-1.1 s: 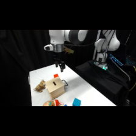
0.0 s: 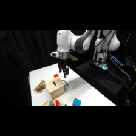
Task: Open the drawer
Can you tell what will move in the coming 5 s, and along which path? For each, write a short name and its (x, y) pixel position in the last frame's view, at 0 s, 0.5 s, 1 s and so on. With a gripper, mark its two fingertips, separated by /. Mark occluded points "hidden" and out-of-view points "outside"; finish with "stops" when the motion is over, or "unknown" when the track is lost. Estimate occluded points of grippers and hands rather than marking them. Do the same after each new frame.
wooden drawer with red front and black handle: (57, 86) (57, 86) (57, 86) (57, 86) (57, 86) (57, 86) (57, 86) (57, 86) (58, 86) (60, 86) (65, 84)
gripper: (60, 72)/(65, 77) (62, 75)/(66, 81) (62, 79)/(66, 84) (64, 81)/(68, 87) (65, 82)/(70, 87) (65, 82)/(69, 88) (65, 83)/(68, 89) (63, 85)/(67, 90) (63, 85)/(67, 90) (67, 84)/(71, 90) (72, 82)/(76, 87)

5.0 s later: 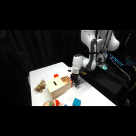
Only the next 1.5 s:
wooden drawer with red front and black handle: (65, 84) (68, 82) stops
gripper: (72, 82)/(76, 87) (74, 80)/(78, 85) (74, 79)/(78, 83) (74, 76)/(78, 81)

